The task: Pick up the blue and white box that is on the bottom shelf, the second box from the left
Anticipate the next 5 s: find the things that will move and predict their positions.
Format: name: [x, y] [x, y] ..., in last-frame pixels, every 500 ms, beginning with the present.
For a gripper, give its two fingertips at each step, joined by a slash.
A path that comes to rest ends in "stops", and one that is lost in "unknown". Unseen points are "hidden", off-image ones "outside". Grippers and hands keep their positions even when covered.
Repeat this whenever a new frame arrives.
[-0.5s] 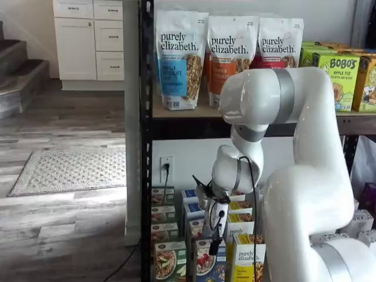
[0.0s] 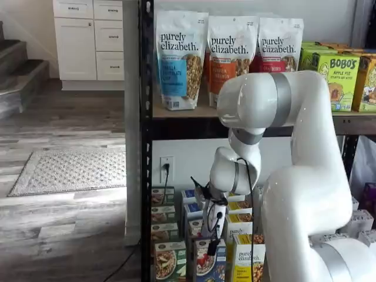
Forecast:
robot gripper: [211, 256]/[214, 250] [212, 255]/[216, 250] [214, 255]/[217, 250] [213, 257]/[216, 251] [213, 259]/[216, 254] [212, 261]/[215, 256] [210, 263]/[214, 257] [209, 262]/[212, 257] [209, 262]/[212, 257] [209, 263]/[212, 258] [209, 266]/[212, 261]

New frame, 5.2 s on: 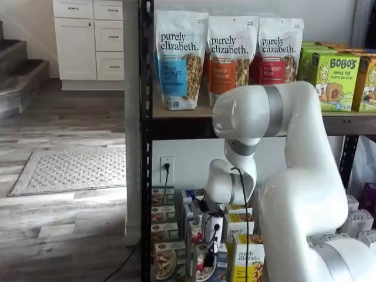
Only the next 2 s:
blue and white cereal box: [210, 266] [212, 268] [214, 270] [218, 259] [222, 248]
robot gripper: [209, 267]/[212, 261] [211, 268]/[214, 263] [213, 270]/[216, 264] [217, 253]/[221, 247] [222, 237]/[226, 231]

